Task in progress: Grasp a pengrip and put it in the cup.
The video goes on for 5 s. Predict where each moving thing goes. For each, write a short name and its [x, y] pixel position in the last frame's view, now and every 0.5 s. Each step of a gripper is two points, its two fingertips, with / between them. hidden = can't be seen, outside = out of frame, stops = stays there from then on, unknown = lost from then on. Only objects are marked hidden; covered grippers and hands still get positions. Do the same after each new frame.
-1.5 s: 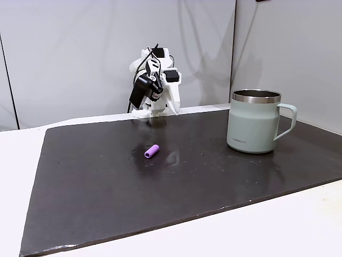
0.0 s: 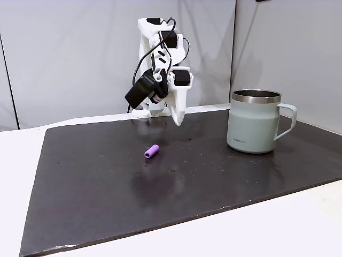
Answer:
purple pen grip: [152, 151] [152, 151] [152, 151] [152, 151] [152, 151] [152, 151] [148, 151] [145, 144] [162, 119] [195, 101] [227, 83]
white robot gripper: [178, 125]/[180, 125] [173, 126]/[181, 124] [167, 128]/[180, 125] [153, 131]/[172, 130] [142, 139]/[165, 140] [141, 147]/[162, 150] [141, 150]/[156, 152] [142, 143]/[149, 144] [159, 118]/[167, 119] [191, 101]/[200, 102] [224, 83]/[232, 84]

